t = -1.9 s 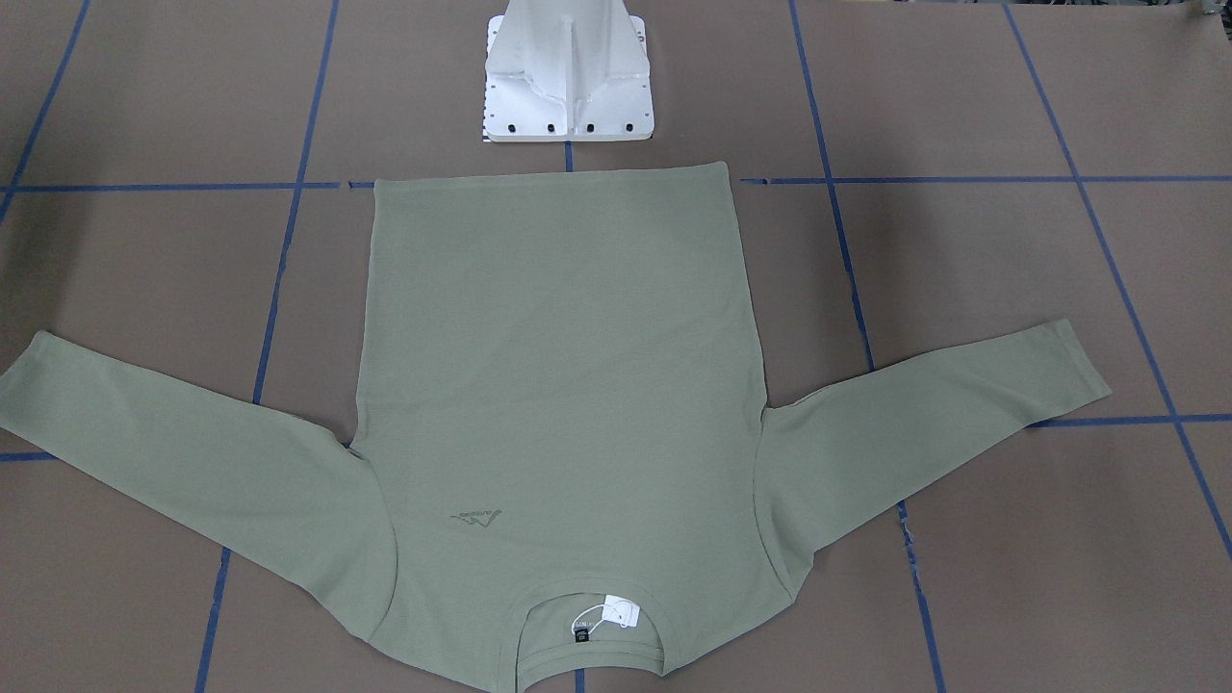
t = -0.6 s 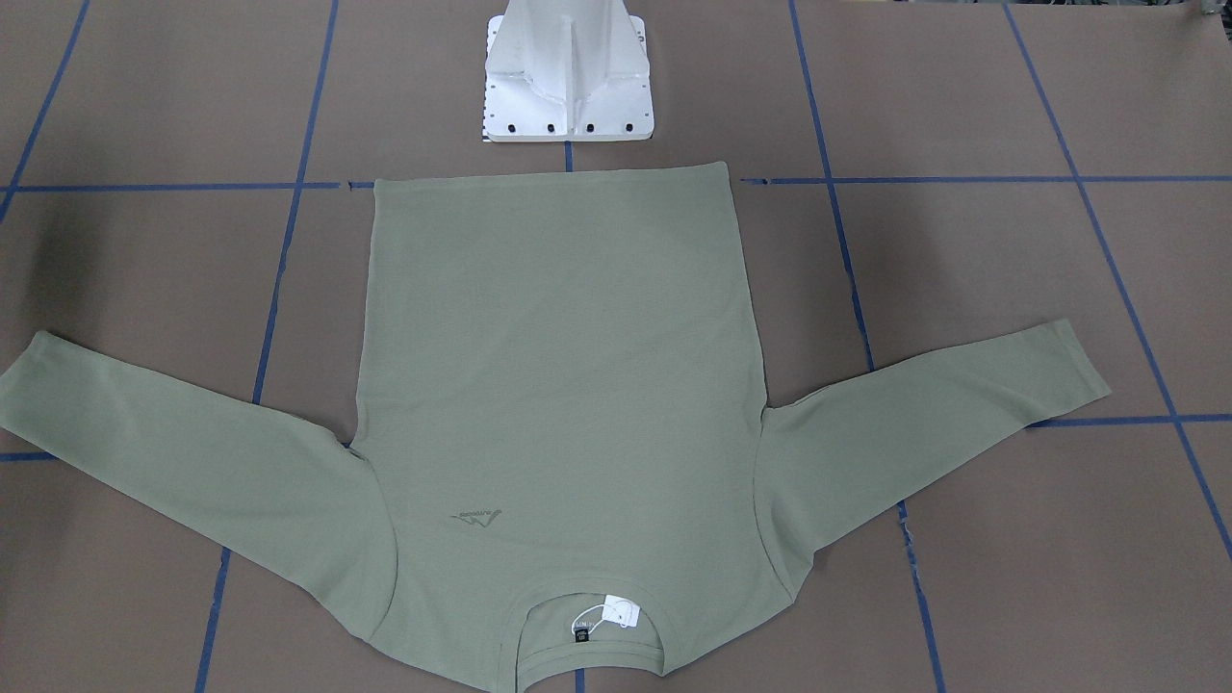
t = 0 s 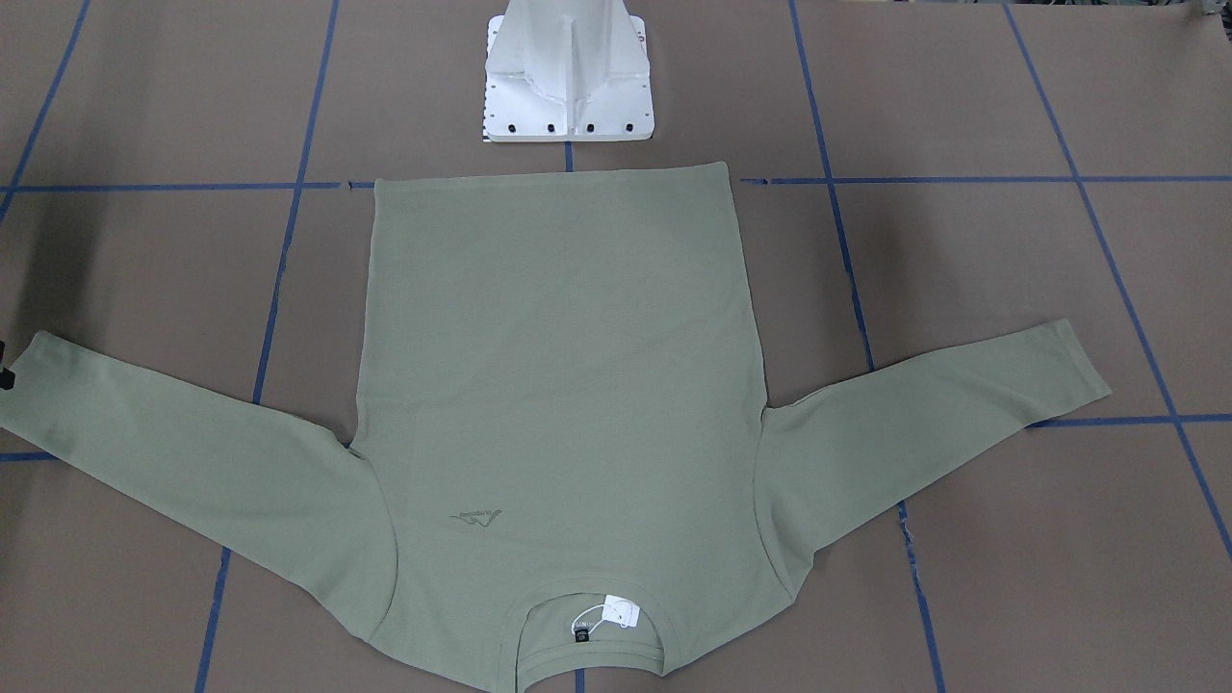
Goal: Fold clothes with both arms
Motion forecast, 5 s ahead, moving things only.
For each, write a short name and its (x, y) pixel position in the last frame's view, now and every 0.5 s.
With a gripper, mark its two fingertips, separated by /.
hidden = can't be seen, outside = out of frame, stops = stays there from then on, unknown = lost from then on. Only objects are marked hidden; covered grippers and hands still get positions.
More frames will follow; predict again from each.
green long-sleeve shirt: (552, 435) (552, 435) (552, 435) (552, 435) (552, 435) (552, 435) (554, 435) (567, 435) (584, 435) (592, 432) (600, 430)
robot's right gripper: outside (36, 389)/outside (40, 384)/outside (45, 383)/outside (42, 383)/outside (25, 392)/(20, 393) (56, 390)/(54, 391) (138, 428)/(136, 429) (350, 455)/(347, 456) (623, 420)/(620, 421) (750, 358)/(747, 359)

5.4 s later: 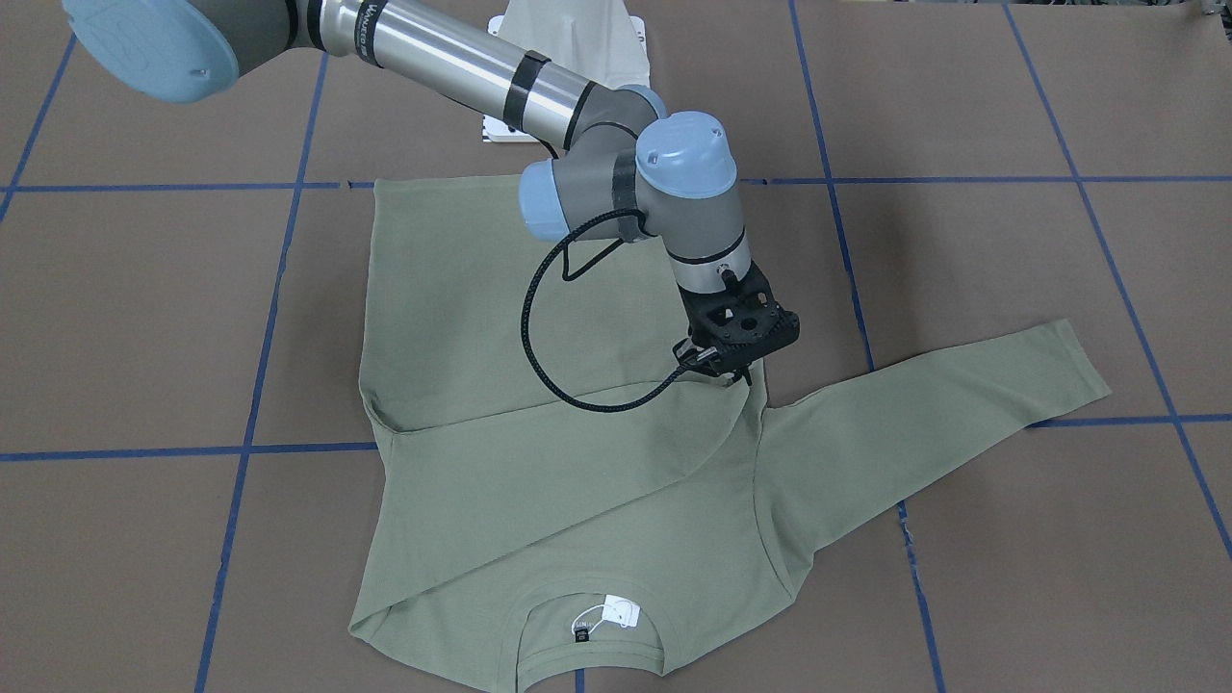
robot's left gripper: outside outside outside (1228, 344)/(1160, 334) (1136, 341)/(1077, 344) (1117, 349)/(1060, 358) (1117, 352)/(1062, 361) (1114, 354)/(1061, 362) (1105, 353)/(1053, 360) (1091, 356)/(1061, 361) (1071, 357)/(1070, 357)
robot's right gripper: (749, 376)/(747, 377) (781, 381)/(773, 385) (830, 352)/(769, 381) (798, 330)/(720, 349) (585, 326)/(498, 330) (326, 313)/(234, 321) (269, 300)/(178, 308) (265, 299)/(175, 307) (265, 298)/(175, 307) stops

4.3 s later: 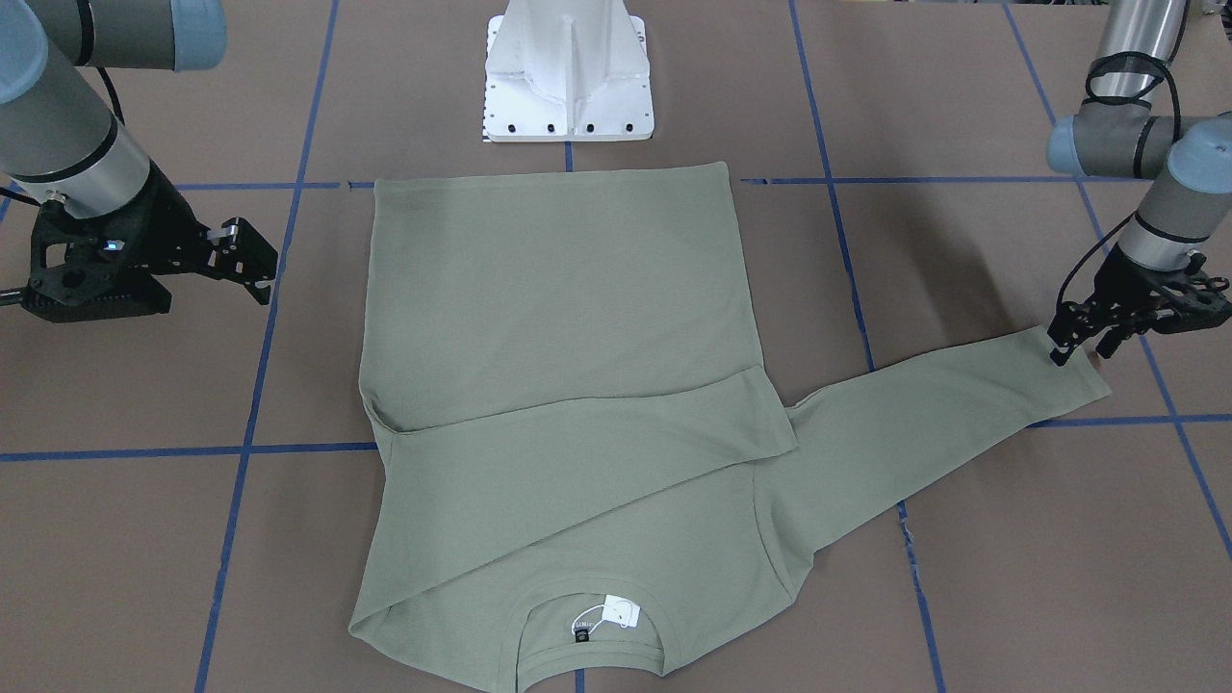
green long-sleeve shirt: (606, 427) (606, 427) (605, 427) (599, 428) (589, 429) (579, 428) (571, 427) stops
robot's left gripper: (1099, 354)/(1056, 361) (1080, 357)/(1067, 359) (1057, 348)/(1055, 348) (1008, 355)/(1006, 355) (893, 388)/(891, 389) (684, 349)/(682, 350) (524, 336)/(522, 336) (451, 353)/(449, 354) (389, 329)/(378, 333) (427, 302)/(375, 308) (549, 307)/(494, 312)
robot's right gripper: (265, 297)/(174, 306) (262, 291)/(170, 300) (251, 291)/(159, 299) (211, 279)/(120, 285) (152, 274)/(59, 281) (130, 273)/(36, 279) (124, 272)/(31, 278) (123, 276)/(30, 280) (123, 280)/(30, 284) (127, 279)/(34, 284) (146, 276)/(55, 285)

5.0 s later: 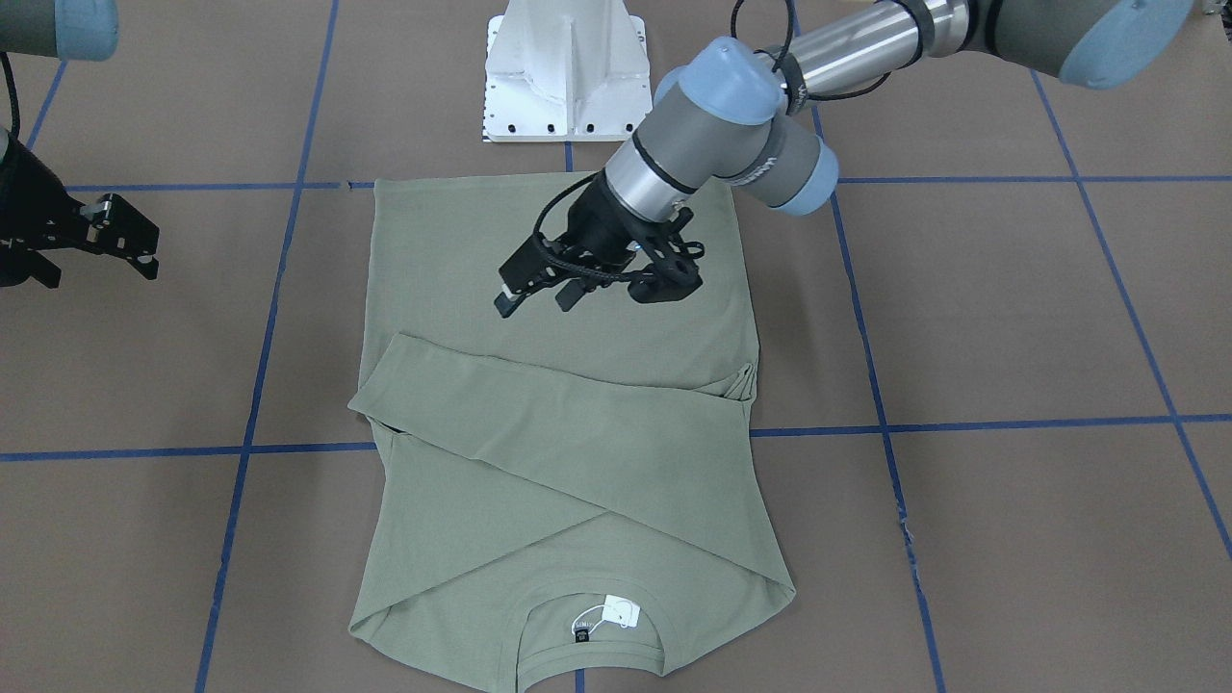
robot's left gripper: (550, 307)/(495, 312) (679, 263)/(617, 260) (782, 232)/(719, 222) (794, 220)/(730, 209) (791, 219)/(728, 208) (789, 217)/(725, 206) (787, 217)/(724, 205) (786, 213)/(723, 200) (787, 212)/(723, 199) (787, 214)/(724, 202) (754, 197)/(695, 192)
robot's right gripper: (146, 275)/(55, 284) (235, 259)/(156, 267) (357, 216)/(288, 222) (417, 185)/(356, 186) (416, 194)/(356, 193) (415, 192)/(359, 191) (410, 194)/(361, 192) (407, 196)/(359, 194) (398, 194)/(375, 194) (393, 187)/(390, 187) (404, 185)/(401, 185)

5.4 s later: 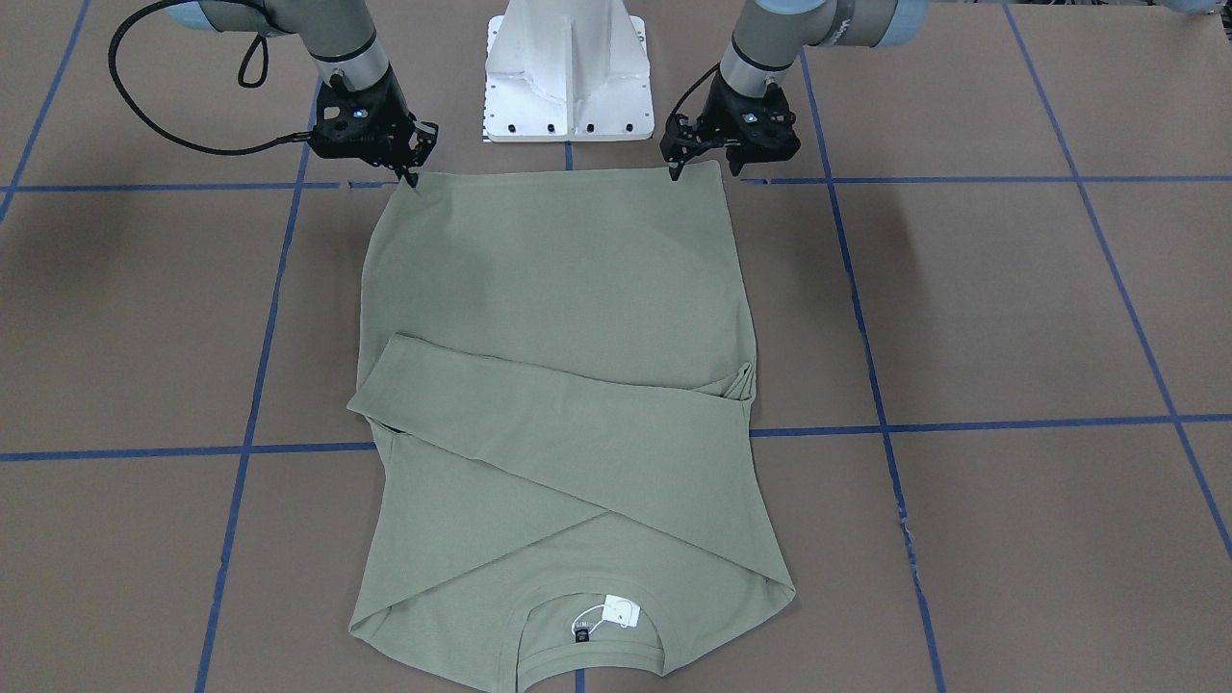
green long-sleeve shirt: (566, 427) (566, 427) (566, 427) (566, 427) (566, 427) (566, 427) (565, 414) (560, 358) (558, 320) (561, 325) (564, 341)
robot's left gripper: (730, 174)/(675, 177) (734, 180)/(681, 188) (735, 180)/(685, 188) (732, 180)/(688, 188) (716, 182)/(698, 185) (705, 179)/(703, 180) (710, 140)/(709, 140) (696, 80)/(695, 80) (693, 15)/(692, 15) (714, 53)/(713, 53) (766, 130)/(764, 130)
robot's right gripper: (415, 187)/(411, 187) (413, 189)/(410, 189) (413, 188)/(410, 188) (412, 189)/(409, 189) (411, 189)/(408, 189) (411, 190)/(407, 190) (404, 175)/(401, 175) (382, 107)/(379, 107) (375, 40)/(372, 40) (363, 95)/(359, 96) (354, 189)/(351, 190)

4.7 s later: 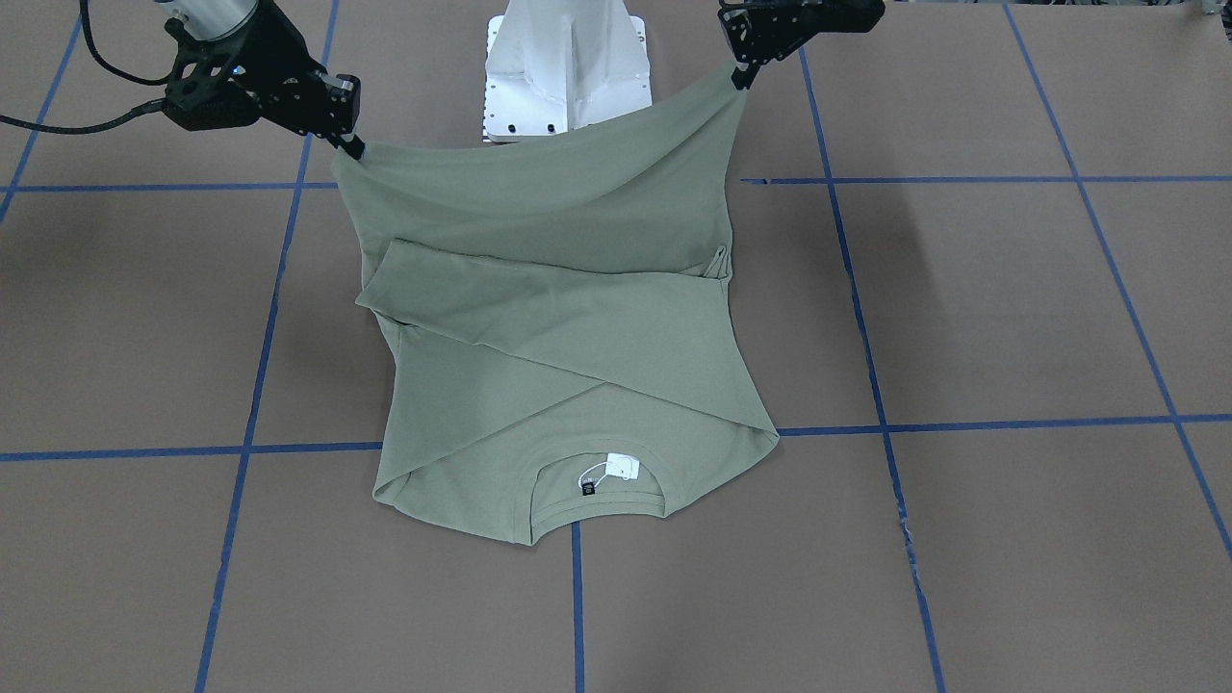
green long-sleeve shirt: (562, 327) (566, 352) (570, 376) (571, 389) stops
robot's left gripper: (737, 84)/(735, 84) (776, 176)/(774, 177) (808, 271)/(807, 271) (804, 353)/(803, 354) (800, 386)/(799, 386) (799, 398)/(798, 398) (809, 406)/(808, 406) (813, 409)/(811, 410) (815, 413)/(814, 413) (817, 415)/(813, 417) (837, 405)/(792, 421)
robot's right gripper: (363, 139)/(360, 139) (359, 230)/(355, 230) (365, 330)/(361, 330) (357, 416)/(353, 416) (381, 454)/(377, 454) (390, 474)/(386, 473) (383, 480)/(379, 479) (372, 488)/(368, 487) (374, 493)/(371, 492) (378, 497)/(372, 496) (395, 500)/(351, 492)

